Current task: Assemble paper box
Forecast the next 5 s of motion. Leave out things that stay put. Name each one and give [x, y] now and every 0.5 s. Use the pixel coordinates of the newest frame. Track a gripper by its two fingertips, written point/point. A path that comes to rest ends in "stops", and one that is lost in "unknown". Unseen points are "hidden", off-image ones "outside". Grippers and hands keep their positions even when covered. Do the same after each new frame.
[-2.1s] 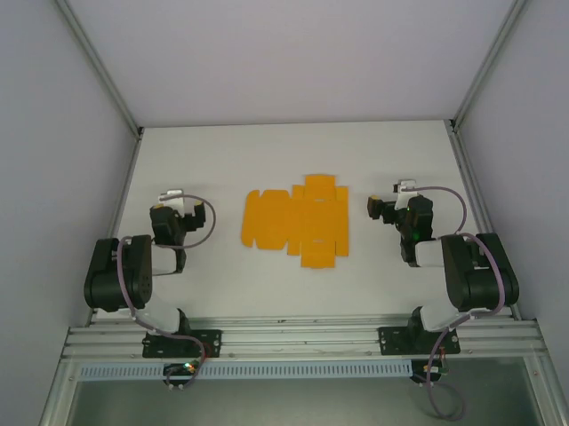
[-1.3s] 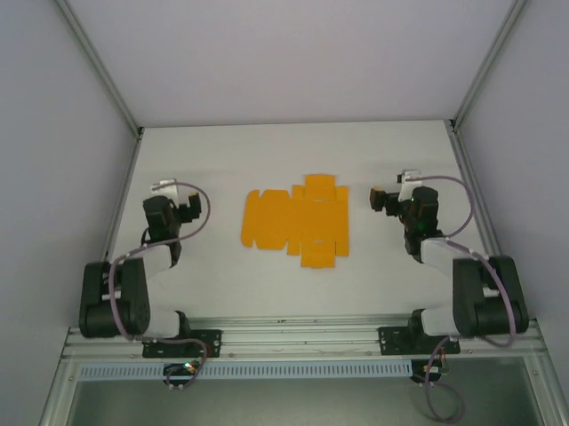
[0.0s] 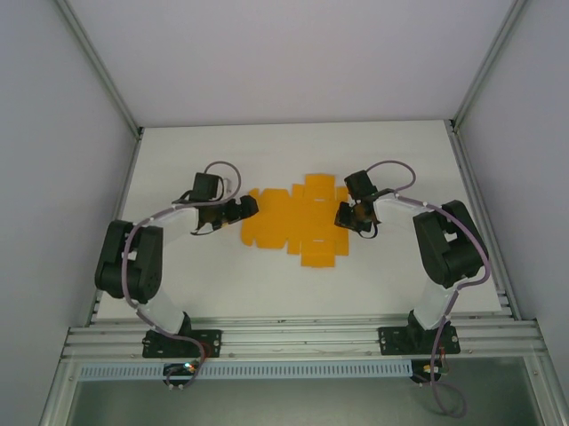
orange paper box blank: [298, 220] [300, 214] [302, 215] [300, 204] [296, 176] [297, 170] [294, 180] [284, 215] [280, 236] [282, 237] [285, 238]
robot's left gripper: [234, 216]/[256, 207] [255, 208]/[266, 201] [260, 201]/[268, 198] [265, 193]/[265, 193] [251, 174]/[251, 174] [247, 175]/[248, 175] [229, 185]/[241, 183] [196, 221]/[224, 209] [228, 205]/[253, 197] [259, 194]/[282, 190] [255, 194]/[280, 192]
robot's right gripper: [340, 222]/[346, 224] [339, 221]/[345, 223] [339, 221]/[344, 223] [343, 220]/[363, 225] [351, 207]/[369, 208] [346, 188]/[351, 189] [350, 192]/[350, 192] [330, 220]/[330, 220] [318, 214]/[318, 214] [311, 206]/[311, 206] [311, 206]/[311, 206]

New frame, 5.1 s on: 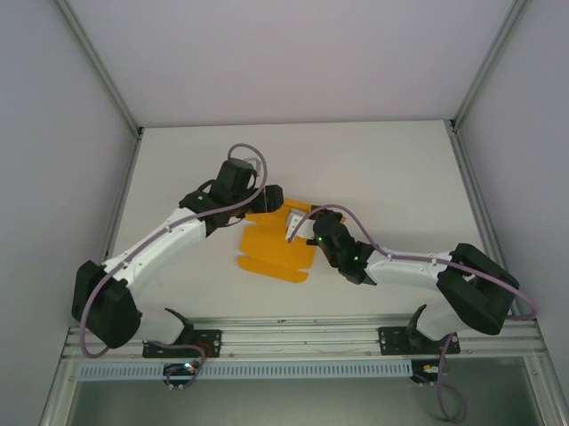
orange paper box blank: [285, 238] [287, 239] [284, 237] [283, 234] [280, 229] [278, 227] [276, 225] stops
robot's left gripper: [256, 196]/[279, 193] [272, 198]/[288, 194] [281, 195]/[283, 195] [269, 203]/[287, 195] [205, 230]/[230, 216] [210, 214]/[234, 205] [235, 204]/[252, 202] [256, 206]/[264, 208] [256, 200]/[268, 202] [225, 207]/[246, 207] [231, 201]/[249, 196]
robot's right gripper: [312, 207]/[312, 207] [313, 208]/[313, 208] [314, 211]/[314, 211] [316, 210]/[316, 210] [329, 205]/[329, 205] [326, 211]/[326, 211] [325, 213]/[325, 213] [322, 218]/[322, 218] stops

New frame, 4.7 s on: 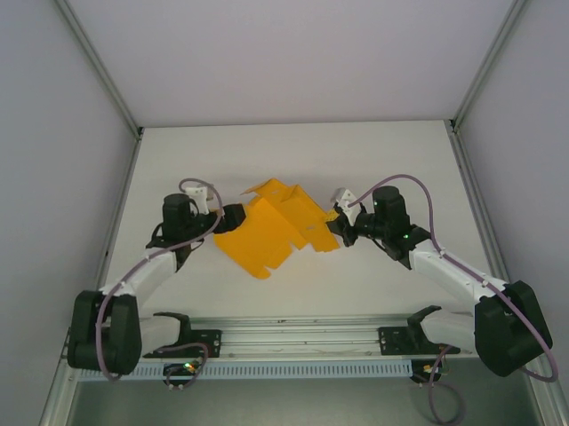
orange paper box blank: [274, 225] [271, 225] [275, 227] [279, 230] [283, 232] [279, 229] [286, 237] [292, 236] [296, 235] [301, 240] [301, 240]
robot's left gripper: [223, 209]/[244, 206] [230, 196]/[248, 191] [250, 197]/[260, 194] [263, 205]/[270, 206] [269, 210]/[270, 210] [255, 209]/[269, 212] [209, 222]/[237, 218] [206, 219]/[231, 209] [238, 203]/[255, 201] [258, 206]/[269, 209] [263, 207]/[276, 210]
robot's right gripper: [324, 217]/[324, 217] [323, 218]/[323, 218] [323, 218]/[323, 218] [325, 219]/[325, 219] [325, 223]/[325, 223] [325, 217]/[325, 217] [319, 209]/[319, 209] [317, 208]/[317, 208] [314, 205]/[314, 205] [318, 207]/[318, 207] [318, 208]/[318, 208]

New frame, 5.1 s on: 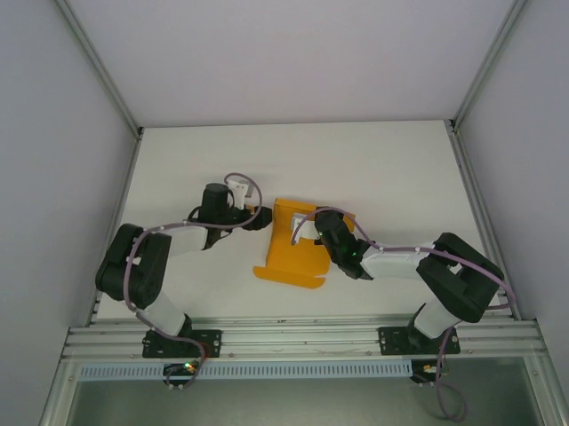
orange paper box blank: [301, 241] [293, 233] [287, 228] [276, 228] [278, 238] [285, 235] [286, 238] [284, 244] [288, 243] [291, 242] [292, 239]
robot's left gripper: [257, 207]/[274, 210] [227, 214]/[248, 213] [240, 226]/[262, 231] [250, 224]/[255, 227] [245, 226]/[259, 234] [260, 234]/[260, 234] [249, 226]/[259, 235] [211, 216]/[235, 215] [256, 216]/[266, 221] [256, 221]/[267, 224] [257, 223]/[268, 227]
robot's right gripper: [318, 208]/[318, 208] [316, 203]/[316, 203] [321, 199]/[321, 199] [320, 209]/[320, 209] [322, 210]/[322, 210] [329, 202]/[329, 202] [327, 201]/[327, 201] [321, 213]/[321, 213] [317, 207]/[317, 207] [315, 209]/[315, 209] [311, 207]/[311, 207]

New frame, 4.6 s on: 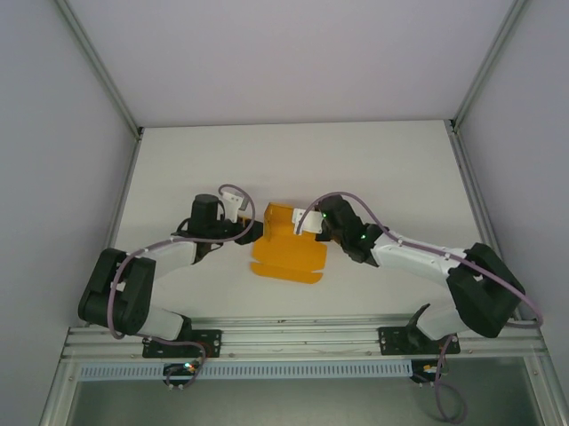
orange paper box blank: [292, 241] [292, 238] [292, 235] [291, 234] [288, 236] [289, 237] [288, 238] [285, 241] [285, 244] [291, 247] [301, 252]
robot's left gripper: [255, 220]/[266, 224] [256, 224]/[267, 228] [248, 216]/[261, 219] [255, 214]/[270, 219] [259, 205]/[271, 210] [268, 204]/[269, 204] [262, 205]/[267, 205] [254, 212]/[266, 213] [262, 216]/[263, 216] [274, 217]/[275, 217] [286, 220]/[287, 221]
robot's right gripper: [315, 209]/[315, 209] [311, 206]/[311, 206] [308, 202]/[308, 202] [307, 204]/[307, 204] [307, 204]/[307, 204] [307, 206]/[307, 206] [306, 206]/[306, 206] [305, 209]/[305, 209] [305, 212]/[305, 209] [305, 213]/[331, 187] [291, 203]/[318, 188]

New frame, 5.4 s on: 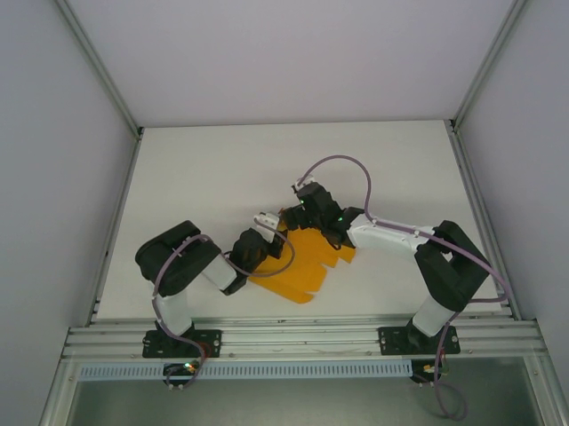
orange paper box blank: [300, 254] [297, 254] [293, 246] [285, 231] [281, 233] [280, 227] [267, 237] [269, 242] stops
robot's left gripper: [281, 222]/[287, 225] [281, 221]/[281, 221] [272, 211]/[273, 211] [269, 204]/[270, 204] [263, 207]/[264, 207] [260, 194]/[261, 194] [241, 204]/[243, 204] [239, 209]/[241, 209] [237, 212]/[239, 212] [238, 211]/[239, 211] [232, 213]/[234, 212]
robot's right gripper: [289, 212]/[315, 200] [287, 213]/[314, 202] [321, 209]/[353, 201] [329, 216]/[349, 209] [321, 215]/[321, 215] [322, 206]/[322, 206] [316, 210]/[326, 205] [313, 198]/[342, 188] [300, 209]/[326, 199] [281, 220]/[306, 207] [315, 230]/[344, 221]

